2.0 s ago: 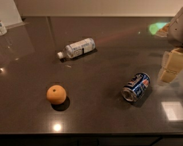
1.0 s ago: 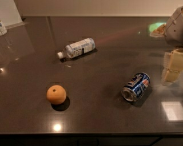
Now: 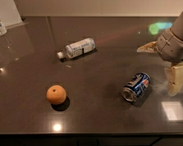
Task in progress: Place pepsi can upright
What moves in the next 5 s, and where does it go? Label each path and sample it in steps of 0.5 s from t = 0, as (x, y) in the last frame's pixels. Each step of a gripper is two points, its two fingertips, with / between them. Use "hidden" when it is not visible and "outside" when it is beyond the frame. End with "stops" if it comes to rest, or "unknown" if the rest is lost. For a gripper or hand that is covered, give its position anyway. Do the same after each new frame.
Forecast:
blue Pepsi can: (136, 87) (136, 87) (136, 87) (136, 87) (136, 87) (136, 85) (135, 84) (132, 73) (130, 64) (130, 63) (130, 62)
robot gripper: (137, 51)/(171, 95) (131, 58)/(169, 99) (126, 64)/(166, 102) (123, 65)/(161, 100) (124, 69)/(157, 99) (126, 71)/(151, 94) (129, 73)/(146, 88) (124, 64)/(143, 77) (121, 55)/(142, 66) (120, 54)/(141, 65) (121, 54)/(142, 64)

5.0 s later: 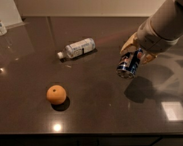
blue Pepsi can: (130, 62) (130, 58) (130, 54) (130, 51) (131, 49) (132, 49) (133, 48) (135, 48) (138, 50) (140, 52) (141, 55)
robot gripper: (121, 54)/(142, 64) (121, 51)/(141, 60) (122, 47)/(139, 55) (122, 46)/(137, 52) (124, 44)/(136, 48) (124, 44)/(136, 47) (125, 44)/(136, 46) (128, 44)/(137, 45) (132, 46)/(139, 44) (135, 49)/(141, 46) (136, 54)/(144, 48)

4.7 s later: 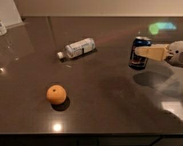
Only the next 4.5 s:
blue Pepsi can: (140, 53) (142, 56) (144, 59) (145, 62) (147, 64) (147, 66) (147, 67) (147, 69) (146, 69) (146, 70)
robot gripper: (135, 51)/(142, 46) (137, 55)/(144, 49) (139, 59)/(147, 52) (141, 63)/(149, 55) (143, 65)/(150, 57) (143, 67)/(151, 59) (144, 69)/(151, 60) (144, 71)/(152, 61) (145, 76)/(155, 58) (146, 79)/(156, 57)

